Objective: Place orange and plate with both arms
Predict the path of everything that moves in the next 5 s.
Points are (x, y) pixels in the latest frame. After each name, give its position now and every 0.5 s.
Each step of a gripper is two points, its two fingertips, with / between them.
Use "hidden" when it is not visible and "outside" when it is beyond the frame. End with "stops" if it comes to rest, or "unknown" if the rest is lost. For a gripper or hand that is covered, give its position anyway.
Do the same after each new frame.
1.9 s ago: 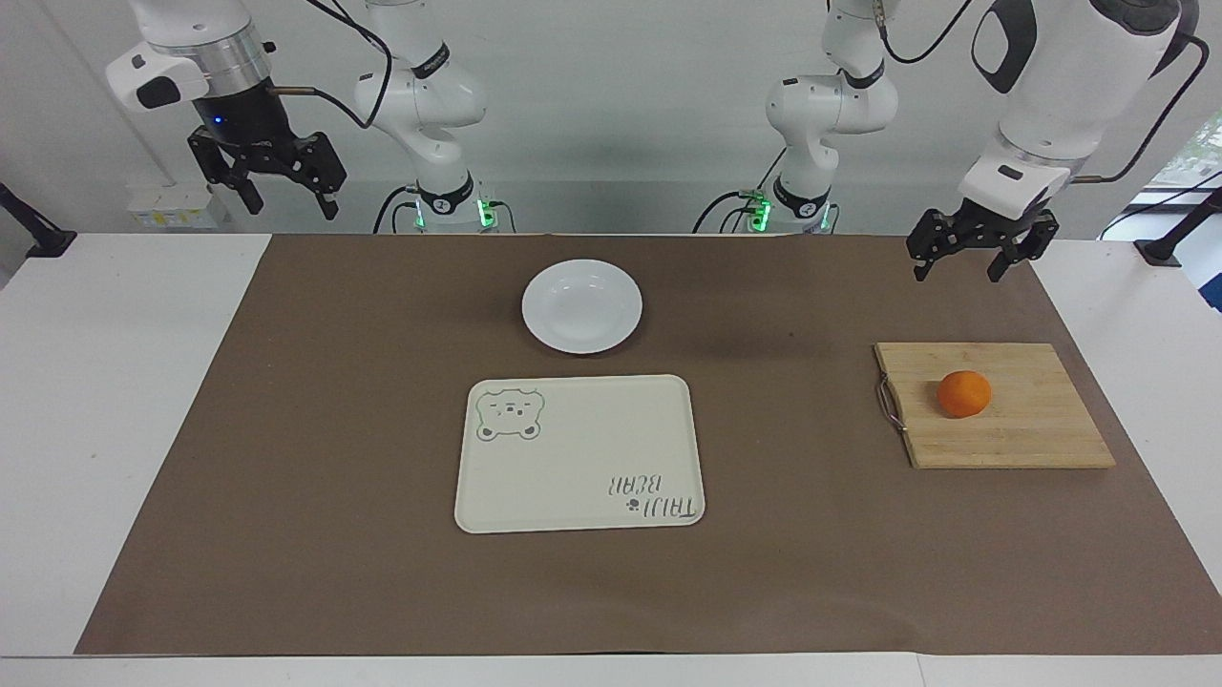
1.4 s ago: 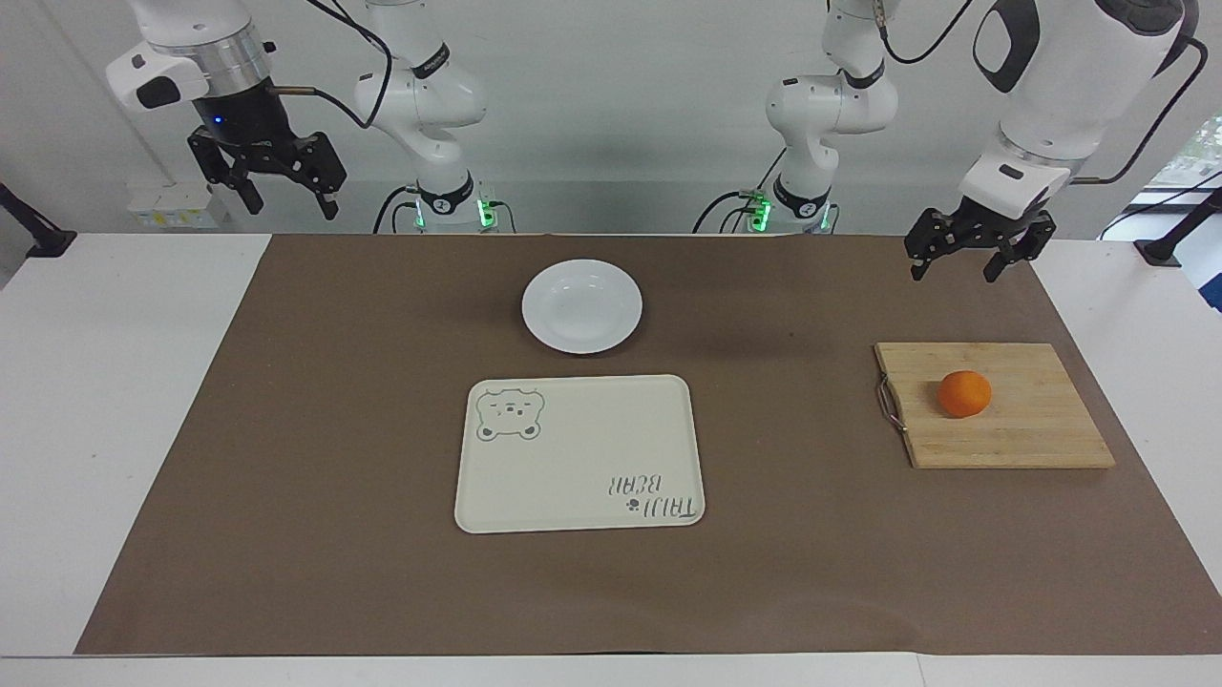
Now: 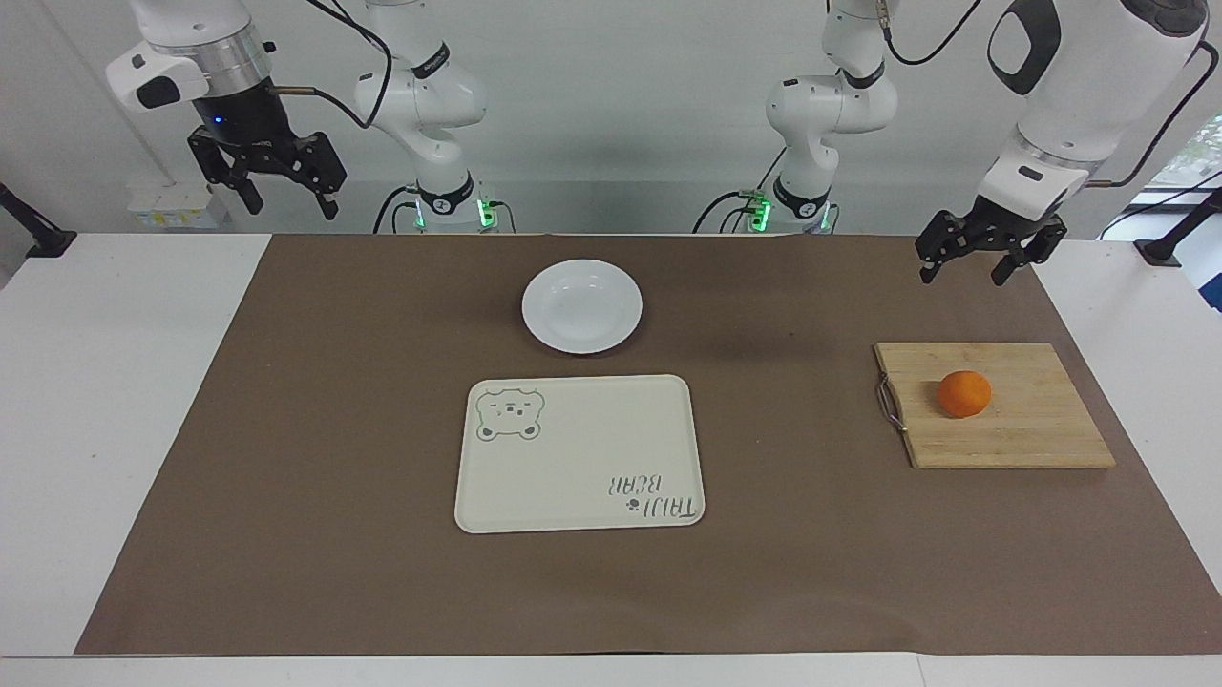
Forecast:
orange: (964, 393) (964, 393) (964, 393) (964, 393) (965, 394) (977, 394) (991, 392) (974, 372) (933, 322) (896, 289) (796, 270)
robot's left gripper: (936, 282)/(1003, 283) (963, 304)/(1029, 308) (977, 340)/(1041, 347) (956, 382)/(1014, 390) (942, 400)/(997, 412) (946, 400)/(988, 409) (965, 399)/(1010, 405) (935, 380)/(983, 382) (905, 321)/(957, 322) (871, 298)/(923, 299) (769, 281)/(818, 284)
robot's right gripper: (260, 207)/(330, 213) (287, 205)/(355, 206) (280, 205)/(347, 207) (280, 205)/(347, 206) (280, 205)/(347, 206) (280, 205)/(347, 206) (274, 206)/(345, 206) (281, 211)/(353, 210) (284, 212)/(355, 211) stops

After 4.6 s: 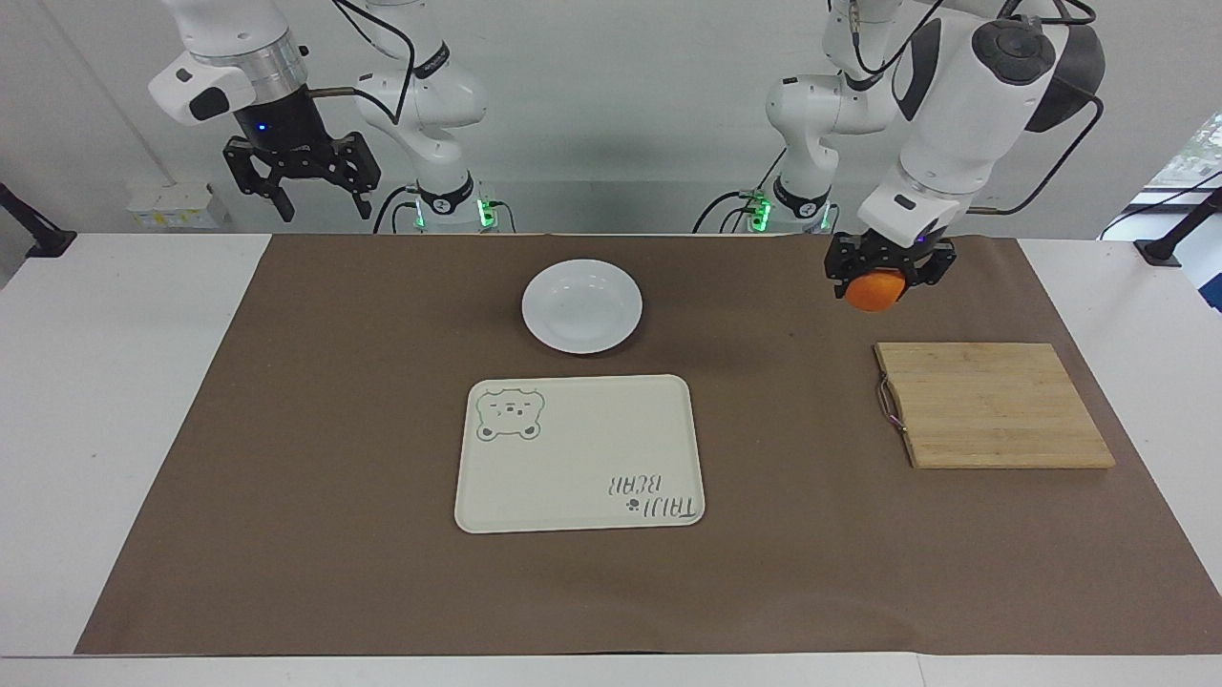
orange: (874, 288) (770, 263) (700, 234) (686, 229) (640, 253) (593, 279) (582, 295) (597, 308) stops
robot's left gripper: (851, 296)/(902, 298) (744, 273)/(792, 277) (666, 237)/(712, 243) (630, 259)/(671, 266) (601, 275)/(639, 284) (573, 282)/(608, 293) (555, 295)/(597, 307) (593, 305)/(643, 312) (663, 338)/(717, 338) (773, 355)/(830, 357) (846, 353)/(903, 351)
robot's right gripper: (293, 215)/(364, 213) (290, 217)/(362, 216) (288, 222)/(358, 221) (285, 226)/(357, 226) (280, 228)/(351, 227) (280, 226)/(351, 225) (288, 234)/(361, 232) (305, 241)/(374, 236) (361, 261)/(419, 249) (436, 284)/(478, 264) (491, 302)/(524, 280)

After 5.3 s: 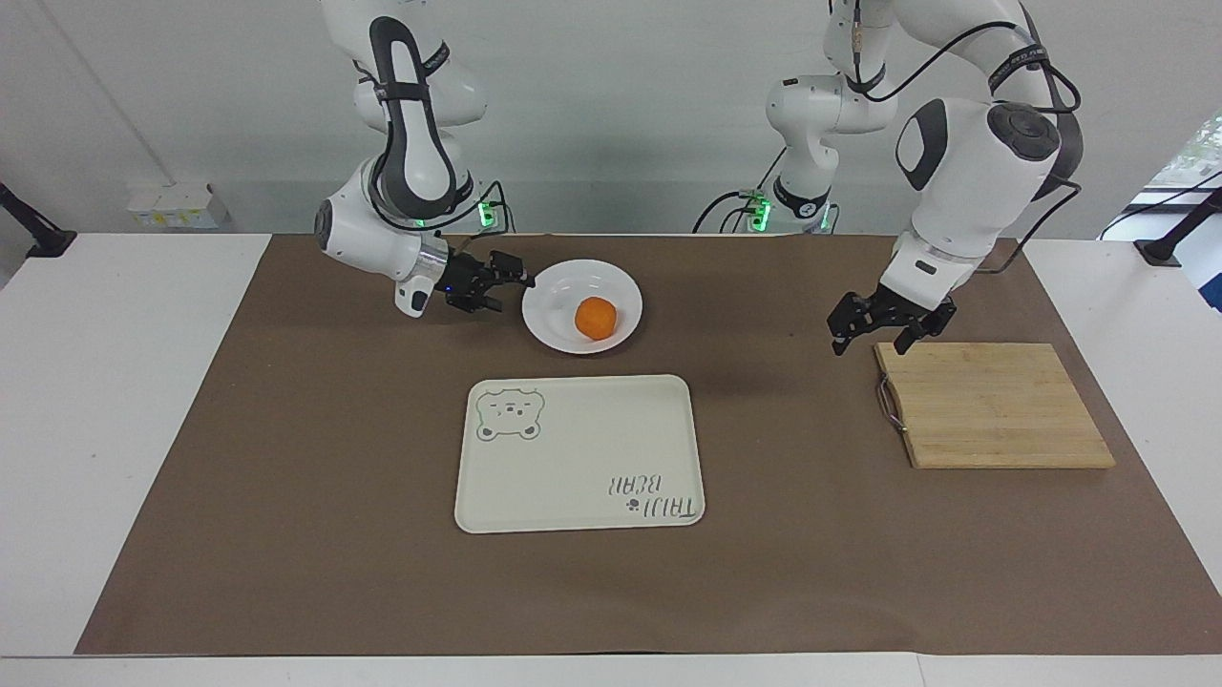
orange: (596, 319) (599, 315) (601, 316) (598, 319) (599, 324) (611, 356) (602, 430) (607, 446) stops
white plate: (582, 305) (582, 305) (584, 305) (586, 303) (590, 309) (592, 344) (583, 415) (588, 430) stops
robot's left gripper: (840, 351)/(898, 350) (841, 351)/(899, 350) (902, 337)/(964, 339) (935, 283)/(1003, 287) stops
robot's right gripper: (504, 308)/(533, 286) (523, 315)/(549, 296) (543, 312)/(555, 304) (549, 311)/(551, 310) (557, 317)/(559, 315) (544, 347)/(545, 345) (535, 421)/(537, 419) (541, 438)/(543, 437) (540, 434)/(542, 433) (522, 440)/(540, 430) (456, 438)/(500, 421)

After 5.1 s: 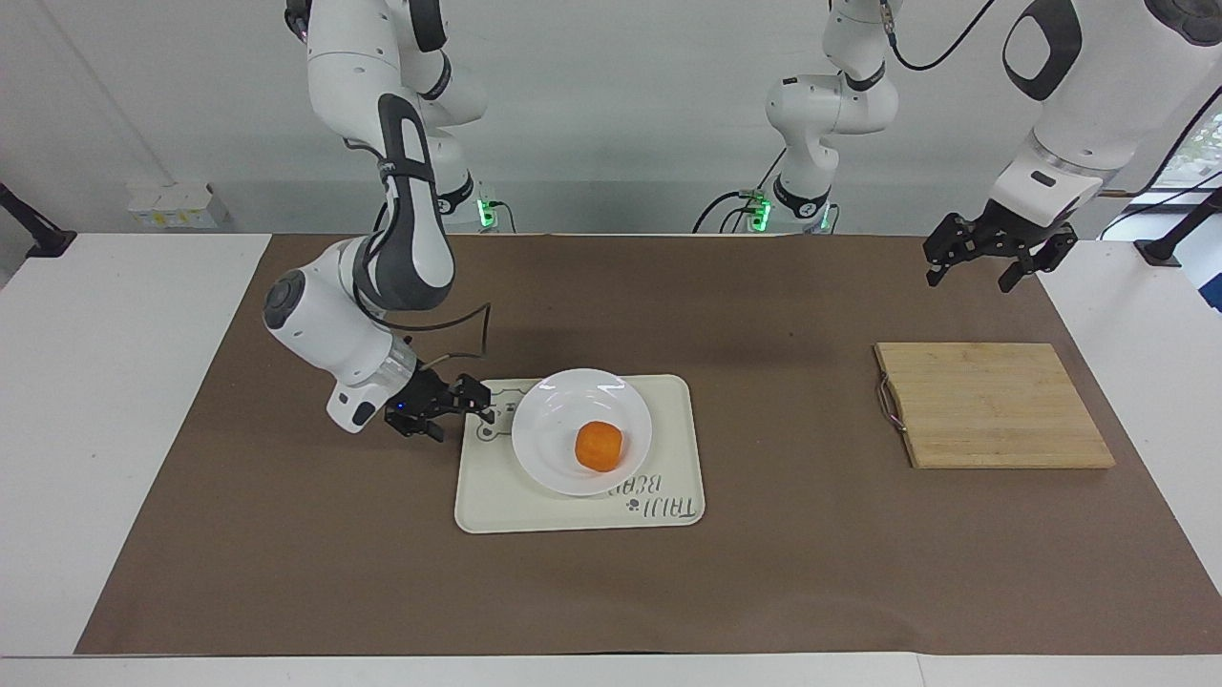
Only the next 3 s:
robot's right gripper: (447, 437)/(493, 420) (370, 390)/(426, 386) (302, 320)/(364, 322) (258, 231)/(329, 235) (262, 204)/(332, 208) stops

